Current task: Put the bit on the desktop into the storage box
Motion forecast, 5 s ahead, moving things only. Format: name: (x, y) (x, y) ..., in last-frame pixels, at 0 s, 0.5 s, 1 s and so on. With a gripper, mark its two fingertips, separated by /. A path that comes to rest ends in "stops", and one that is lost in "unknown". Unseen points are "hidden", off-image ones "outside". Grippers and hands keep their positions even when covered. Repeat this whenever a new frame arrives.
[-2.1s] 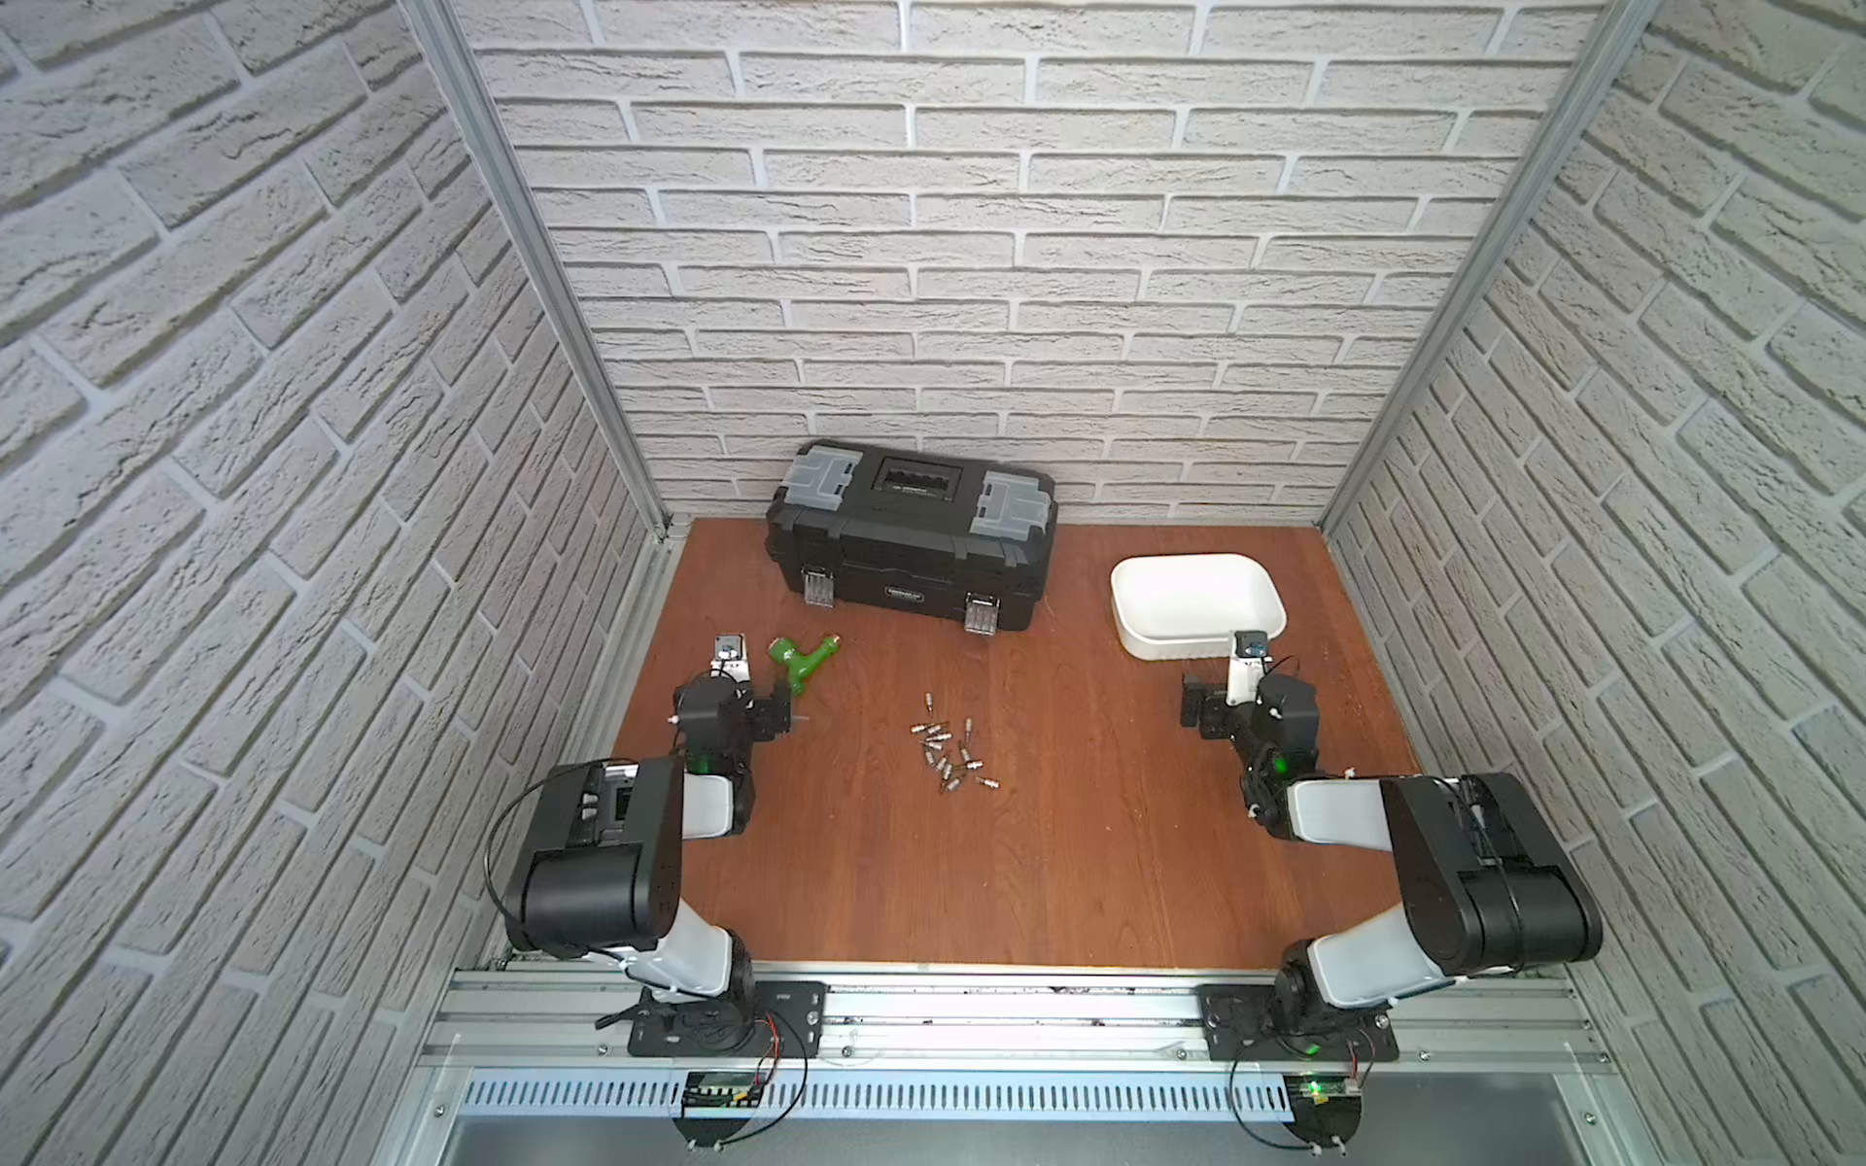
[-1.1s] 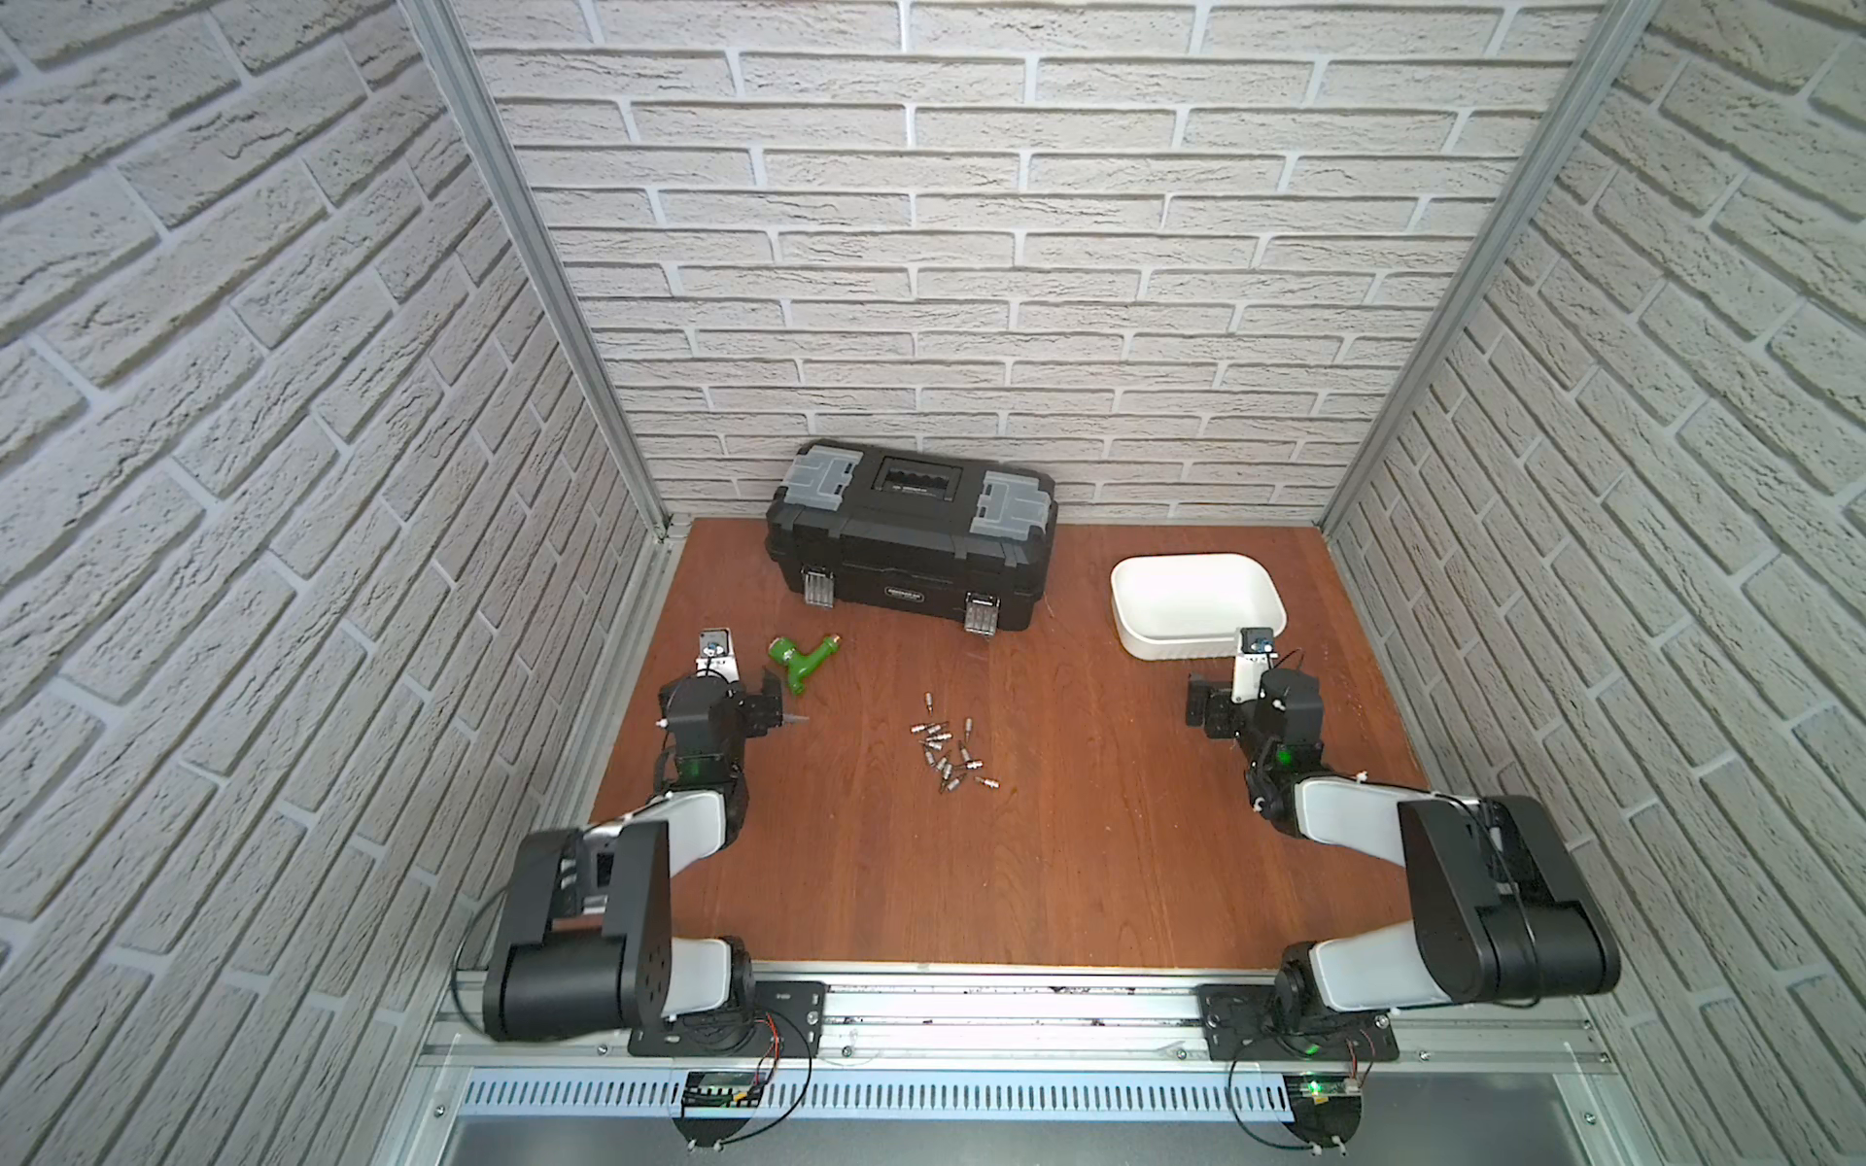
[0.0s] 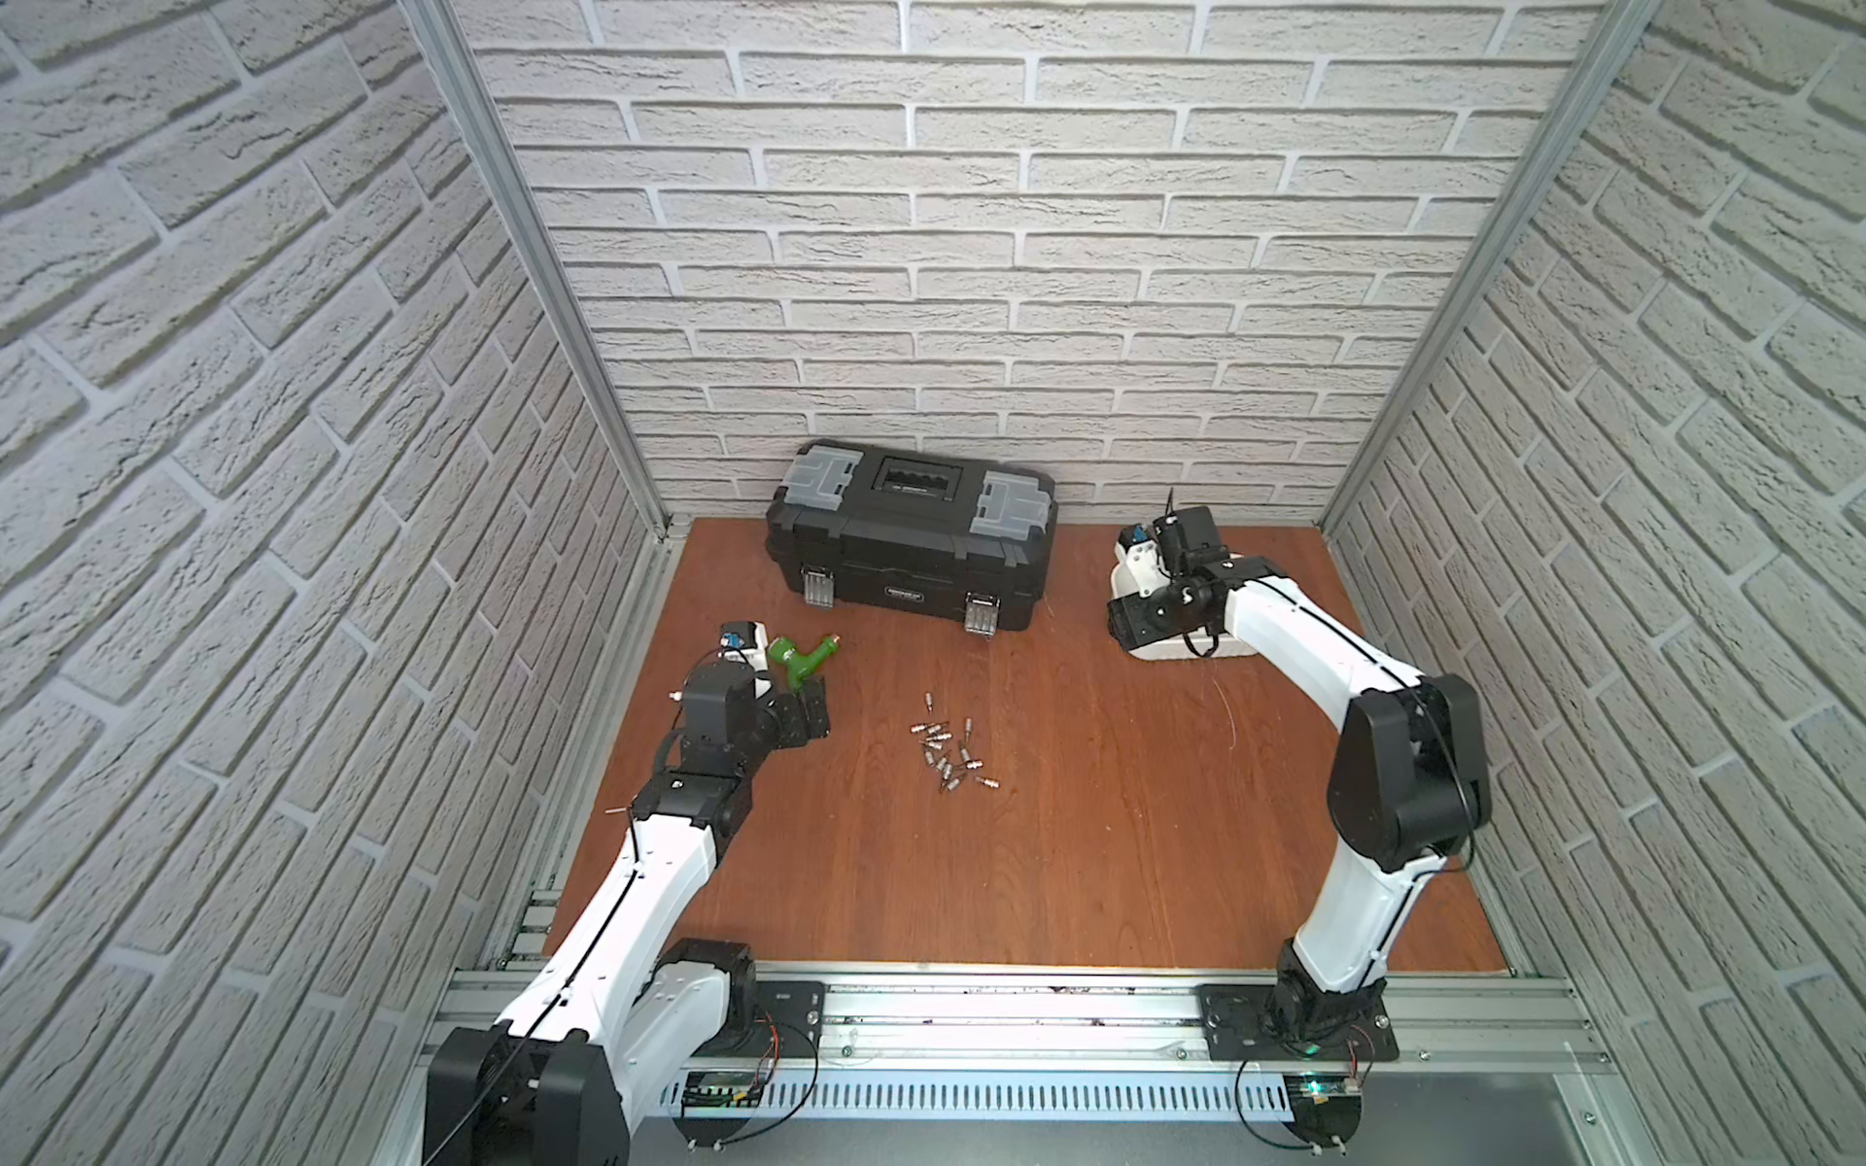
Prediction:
white plastic storage box: (1195, 603) (1195, 603) (1207, 626) (1182, 660) (1131, 691) (1111, 703) stops
robot's left gripper: (749, 692)/(821, 682) (748, 702)/(819, 691) (746, 703)/(818, 691) (746, 703)/(818, 691) (749, 700)/(820, 687) (751, 700)/(822, 688) (750, 694)/(822, 680) (766, 700)/(834, 681) (767, 743)/(833, 718) stops
robot's right gripper: (1113, 629)/(1156, 614) (1113, 647)/(1138, 637) (1125, 645)/(1131, 643) (1101, 667)/(1107, 665) (1039, 707)/(1045, 705) (1012, 730)/(1031, 720) (998, 722)/(1049, 693) (1005, 704)/(1068, 663) (961, 762)/(1007, 712) (957, 787)/(987, 747) (972, 789)/(994, 762)

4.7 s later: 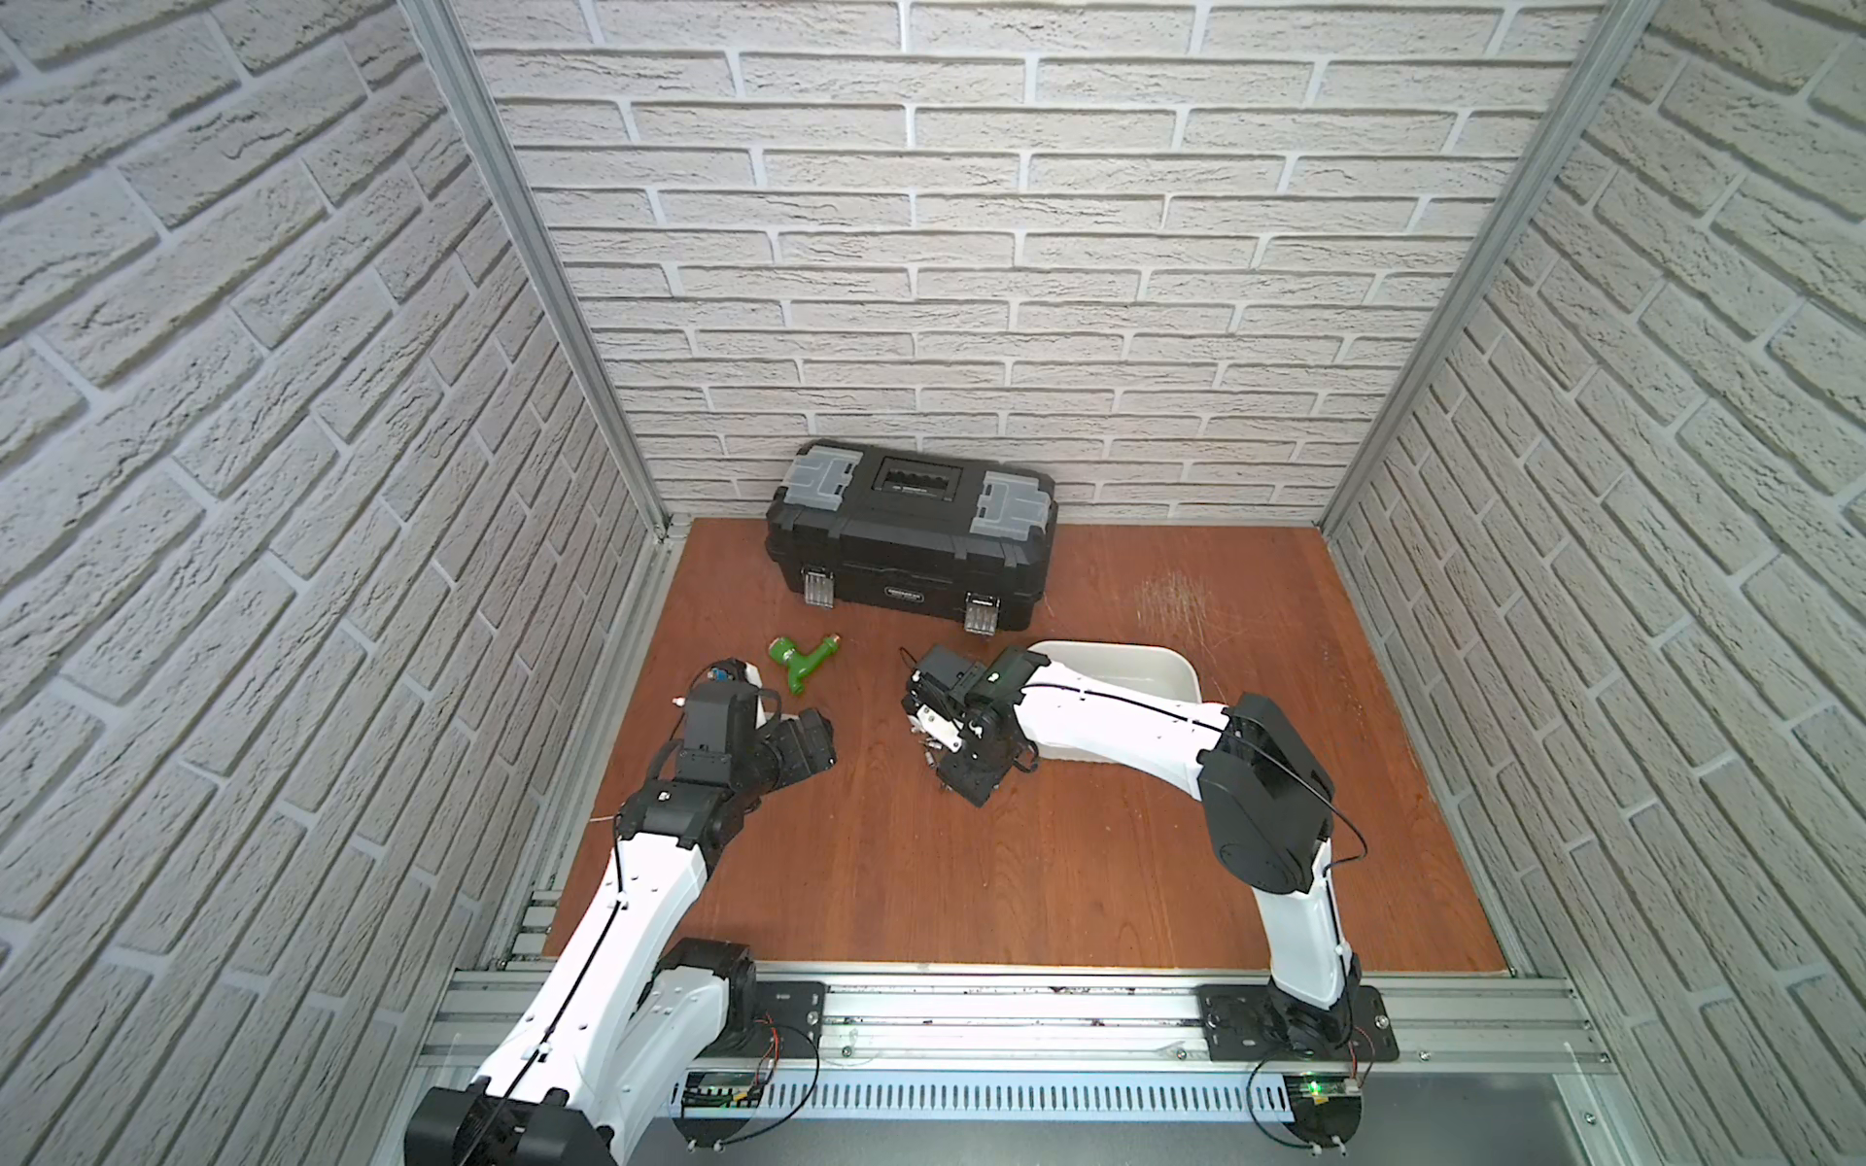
robot's right gripper: (964, 791)/(990, 757) (976, 794)/(996, 769) (980, 796)/(994, 779) (984, 792)/(990, 784) (988, 790)/(994, 783) (1005, 732)/(1011, 726) (1072, 681)/(1079, 676) (1064, 697)/(1071, 692) (1056, 718)/(1062, 714) stops

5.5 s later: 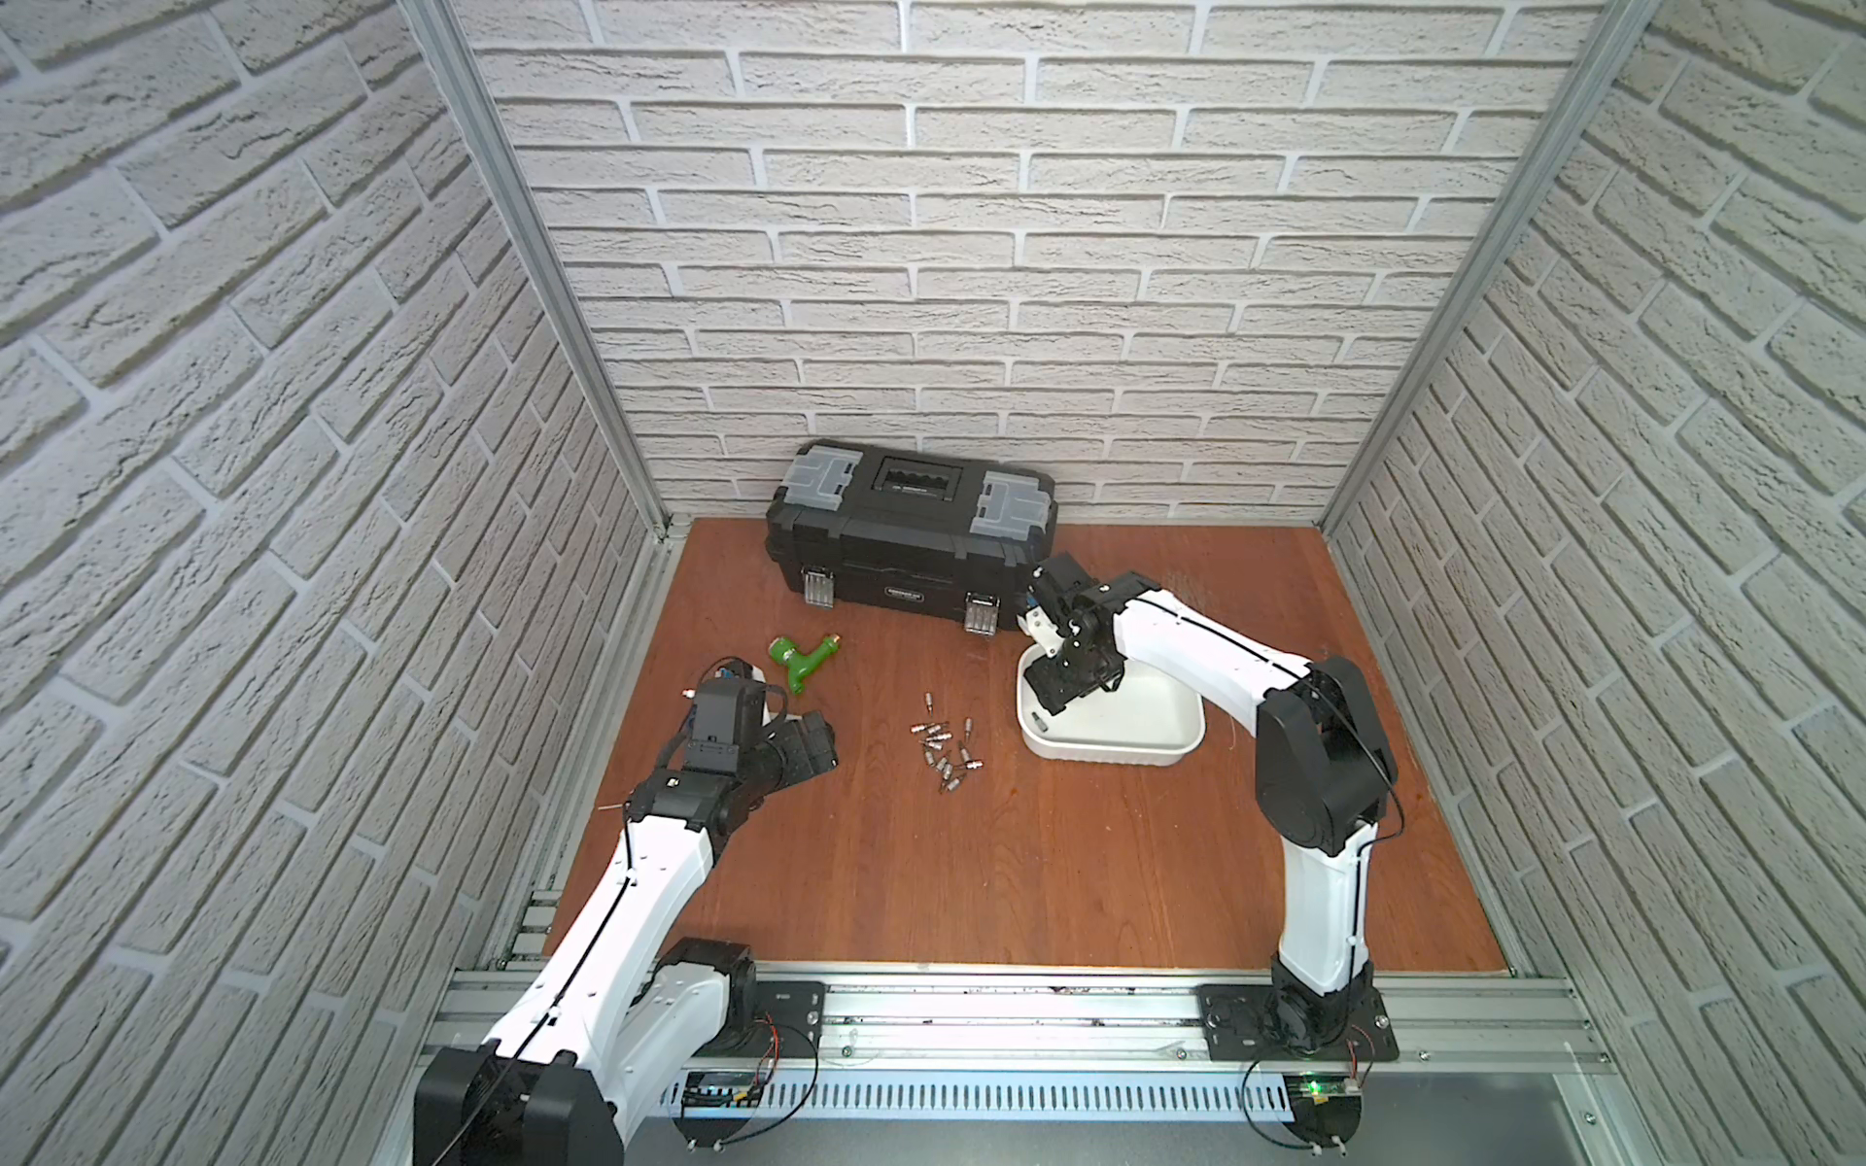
robot's right gripper: (1043, 704)/(1081, 679) (999, 682)/(1038, 652) (927, 707)/(963, 675) (919, 721)/(947, 701) (917, 713)/(939, 699) (919, 708)/(931, 700) (921, 704)/(928, 700) (926, 698)/(933, 694) (941, 655)/(948, 651) (1010, 644)/(1017, 639) (1068, 668)/(1076, 664)

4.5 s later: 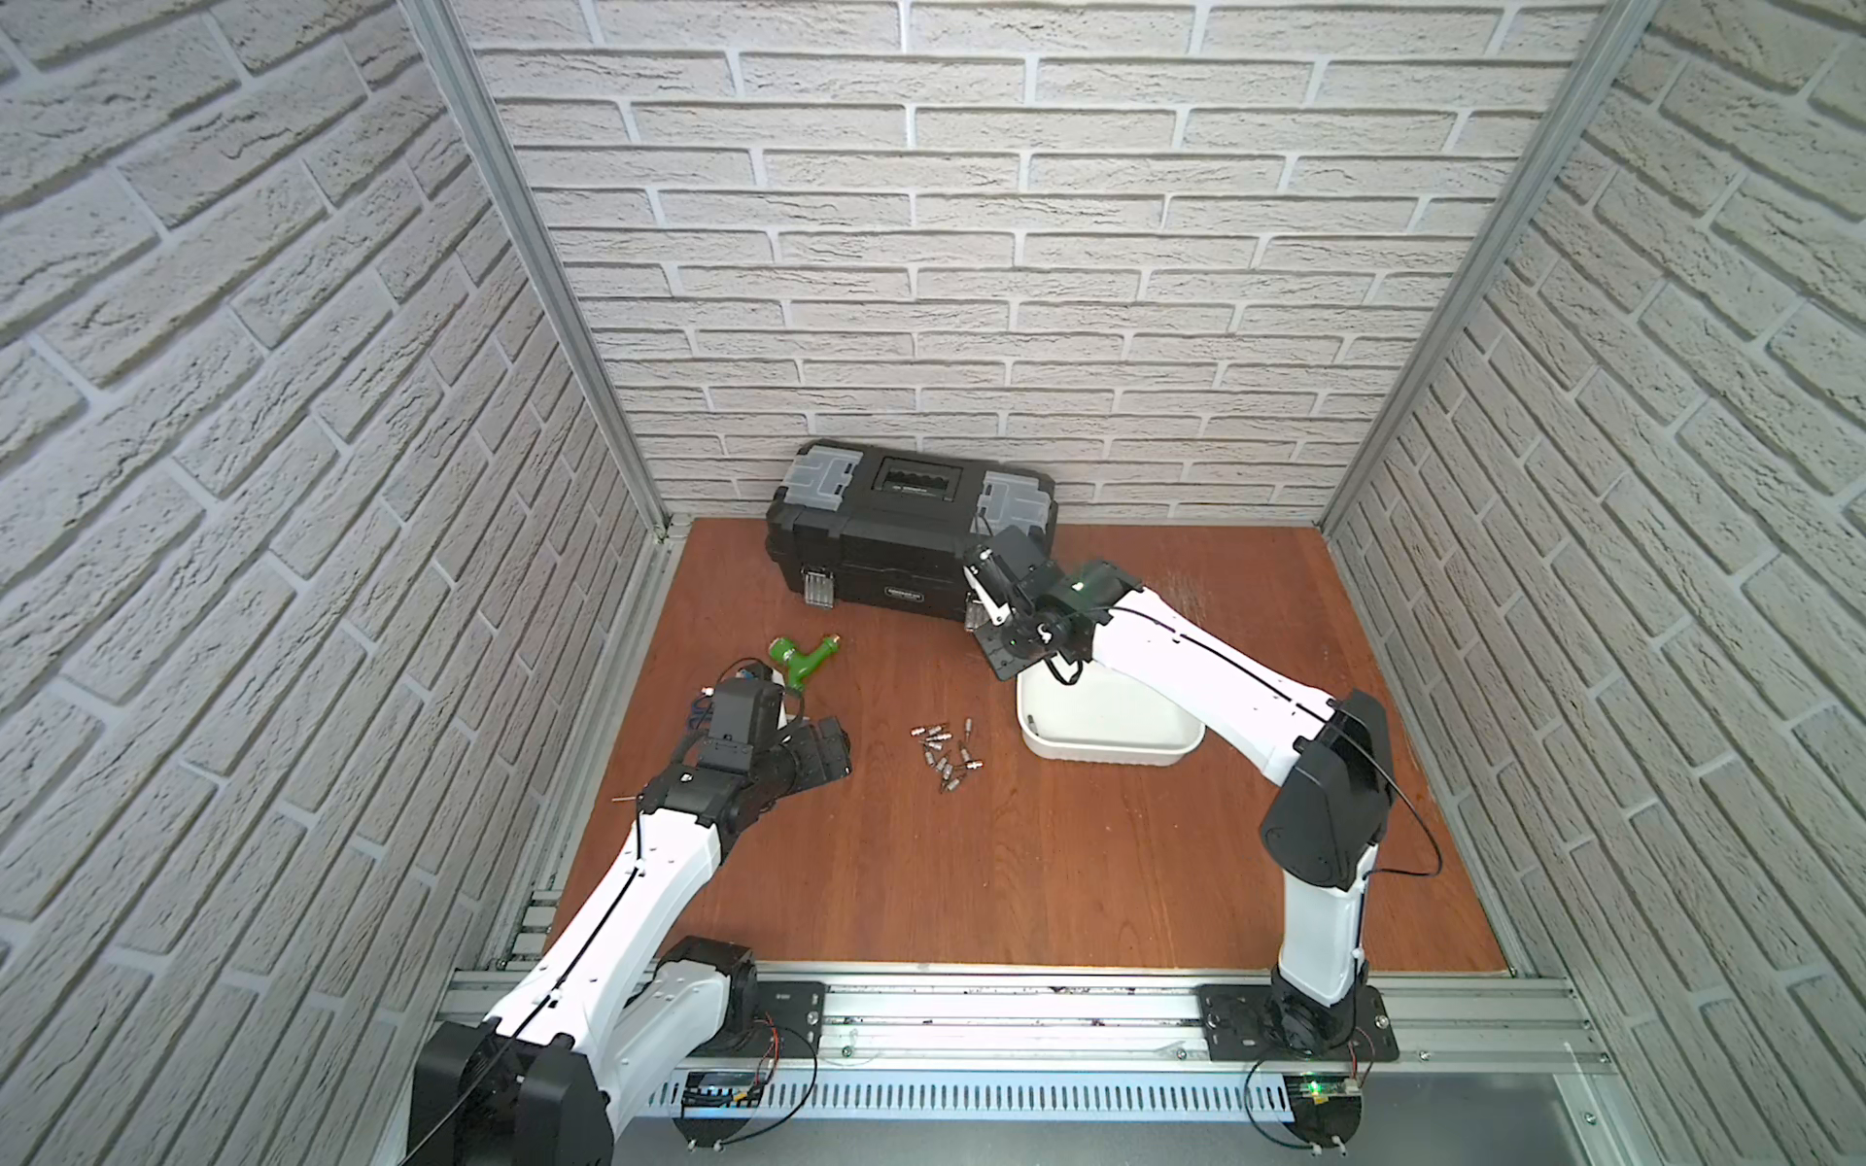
robot's left gripper: (781, 765)/(848, 742) (782, 765)/(849, 743) (783, 765)/(850, 744) (783, 765)/(850, 744) (784, 766)/(851, 744) (785, 764)/(852, 742) (790, 752)/(857, 732) (834, 726)/(903, 718) (890, 704)/(960, 713) (950, 695)/(995, 712) (956, 711)/(988, 725)
robot's right gripper: (1004, 645)/(1012, 640) (1067, 665)/(1074, 662) (1077, 684)/(1085, 681) (1071, 709)/(1078, 706) (1068, 718)/(1075, 714) (1063, 718)/(1080, 711) (1069, 692)/(1093, 683) (1113, 676)/(1162, 661) (1174, 684)/(1257, 676) (1229, 682)/(1320, 686) (1251, 683)/(1346, 689)

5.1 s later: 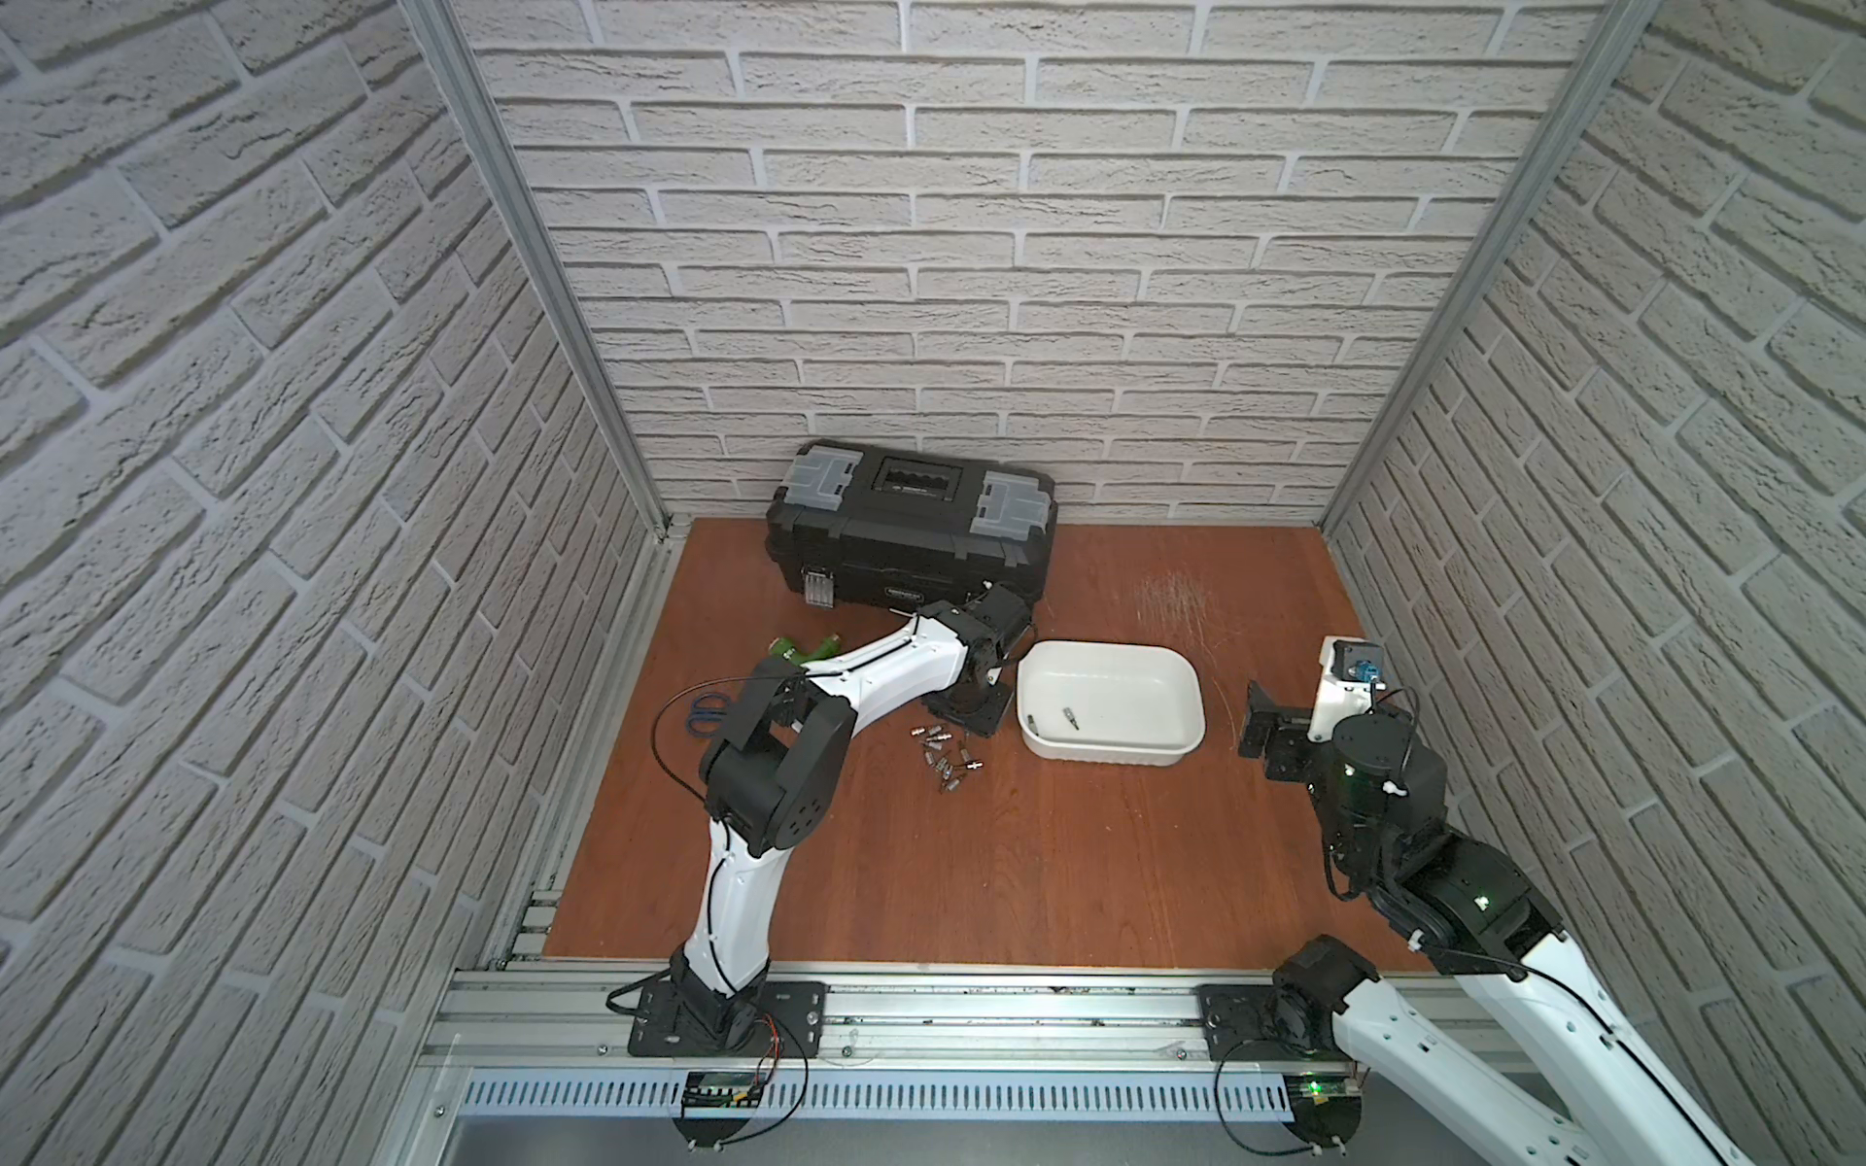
robot's left gripper: (958, 715)/(985, 726) (958, 723)/(980, 732) (964, 722)/(978, 728) (968, 722)/(975, 725) (971, 692)/(979, 695) (1013, 652)/(1021, 655) (1076, 657)/(1084, 661) (1081, 684)/(1088, 688) (1077, 690)/(1088, 696) (1071, 687)/(1093, 700) (1036, 663)/(1068, 685)

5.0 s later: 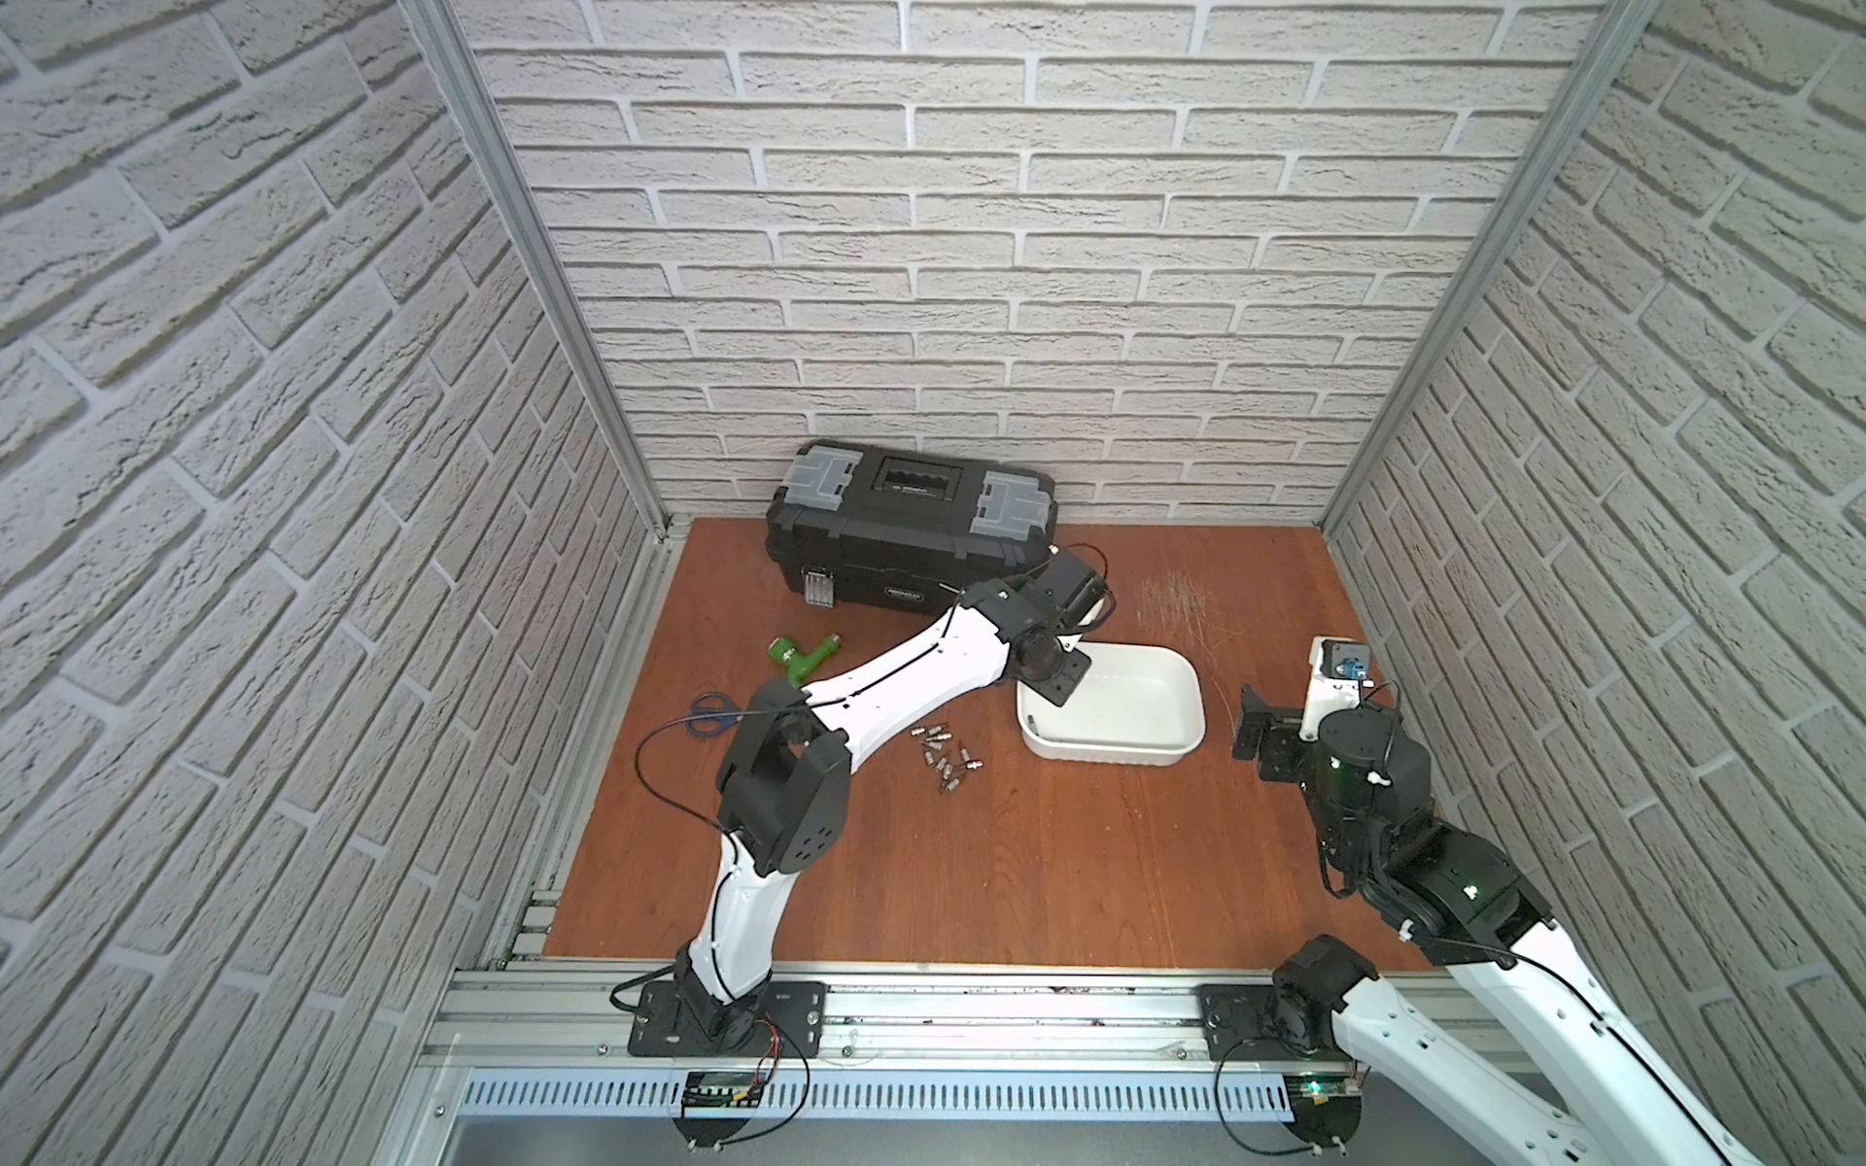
robot's left gripper: (1041, 664)/(1072, 684) (956, 687)/(1007, 713) (922, 696)/(985, 700) (943, 723)/(991, 717) (951, 745)/(985, 737) (957, 755)/(976, 749) (958, 759)/(973, 755) (960, 757)/(970, 754) (961, 755)/(969, 753) (978, 707)/(986, 706) (1035, 675)/(1043, 674)

